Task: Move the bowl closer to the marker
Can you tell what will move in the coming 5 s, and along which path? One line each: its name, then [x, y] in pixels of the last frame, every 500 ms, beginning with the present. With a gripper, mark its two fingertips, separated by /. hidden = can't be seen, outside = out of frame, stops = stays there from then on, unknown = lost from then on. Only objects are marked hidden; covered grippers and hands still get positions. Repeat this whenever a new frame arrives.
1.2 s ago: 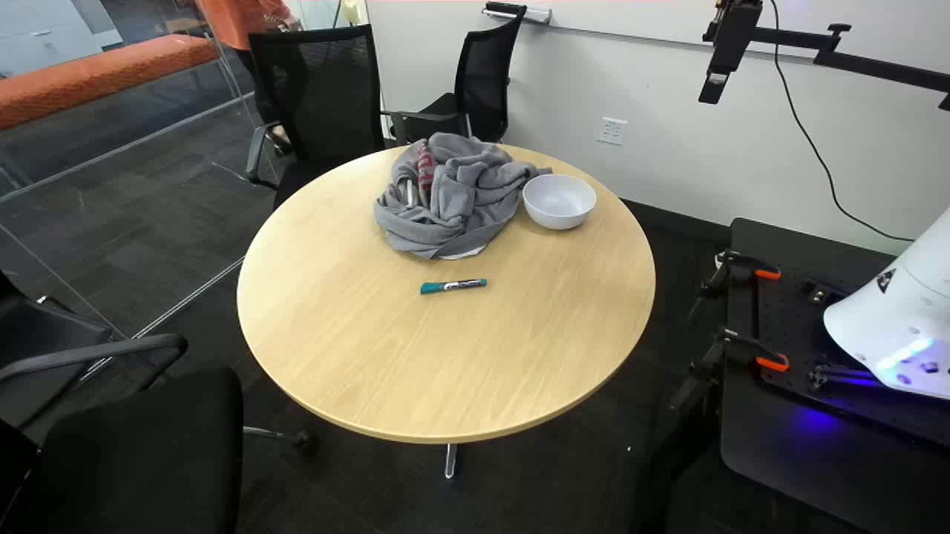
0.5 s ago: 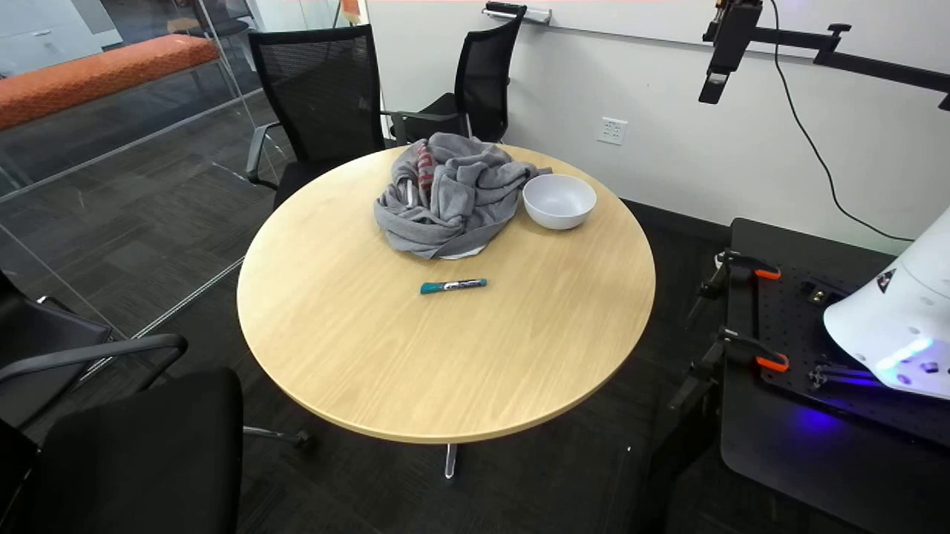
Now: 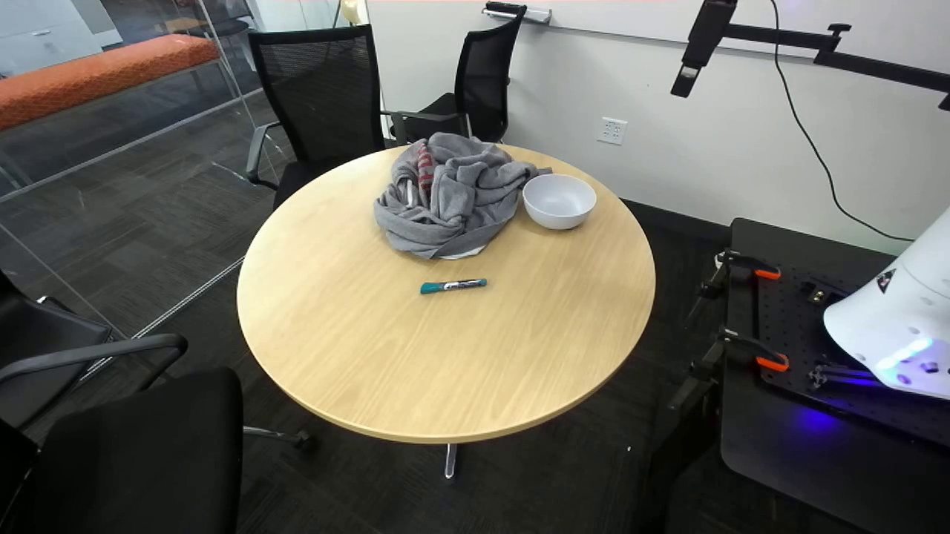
gripper: [686, 69]/[678, 93] [645, 89]/[641, 110] [612, 131]/[611, 154] [599, 159]/[596, 183] [591, 168]/[588, 191] [587, 174]/[584, 197] [573, 186]/[569, 209] [562, 196]/[557, 218] [552, 205]/[547, 226] [544, 218]/[542, 226] [538, 216]/[537, 219]

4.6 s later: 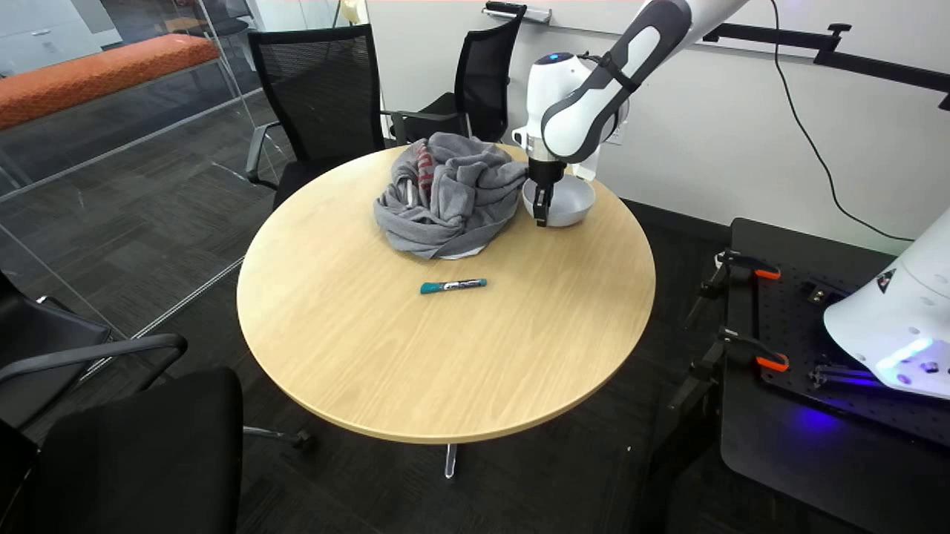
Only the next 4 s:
white bowl: [558, 200] [547, 195] [547, 206] [548, 223] [548, 239] [549, 252] stops
gripper: [543, 219]/[542, 225] [538, 216]/[537, 218] [538, 222]/[536, 225] [542, 243]/[541, 246] [545, 262]/[544, 266] [546, 280]/[546, 284] [544, 272]/[544, 282] [543, 232]/[541, 262] [559, 204]/[556, 242]

